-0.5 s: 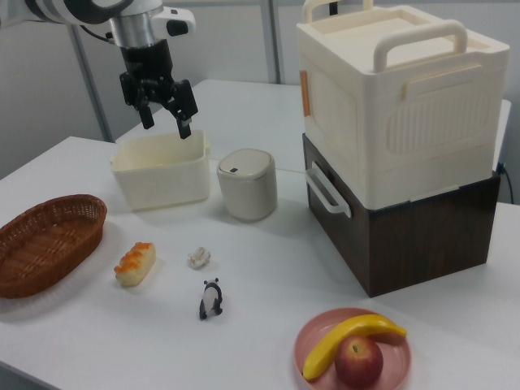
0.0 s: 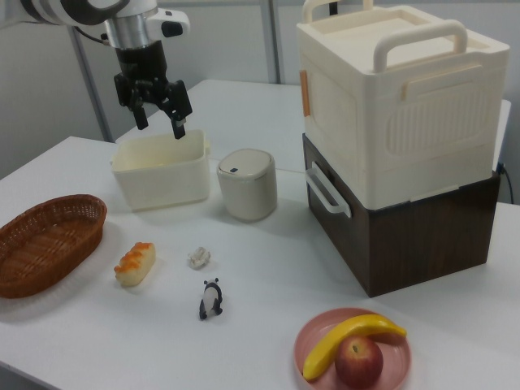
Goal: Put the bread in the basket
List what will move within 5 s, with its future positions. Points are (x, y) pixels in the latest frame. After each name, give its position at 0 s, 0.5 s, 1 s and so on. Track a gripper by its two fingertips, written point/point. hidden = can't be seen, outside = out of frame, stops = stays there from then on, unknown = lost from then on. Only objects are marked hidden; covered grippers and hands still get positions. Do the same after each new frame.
bread roll: (136, 264) (136, 264) (136, 264) (136, 264) (136, 264) (136, 264) (136, 264) (136, 264) (136, 261) (135, 252) (135, 243)
black gripper: (143, 128)/(180, 137) (136, 136)/(173, 145) (129, 144)/(165, 153) (123, 152)/(159, 161) (122, 161)/(157, 170) (121, 170)/(155, 178) (119, 201)/(153, 207) (116, 236)/(151, 241) (116, 256)/(148, 259) (121, 248)/(144, 251) (126, 240)/(140, 243)

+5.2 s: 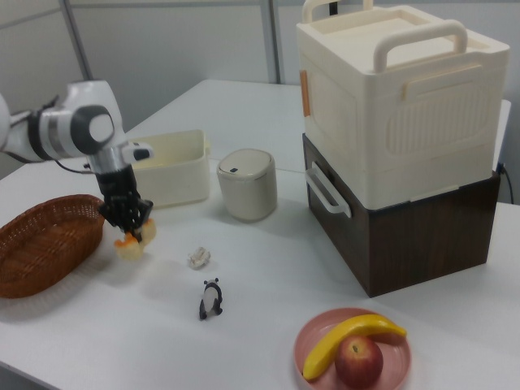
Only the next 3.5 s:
bread roll: (135, 240) (89, 223) (45, 207) (46, 219) (48, 230) (49, 238) stops
black gripper: (128, 236)/(138, 240) (82, 220)/(94, 224) (37, 204)/(50, 208) (42, 190)/(62, 192) (47, 176)/(75, 176) (66, 161)/(100, 161) (121, 143)/(155, 149) (124, 142)/(161, 151)

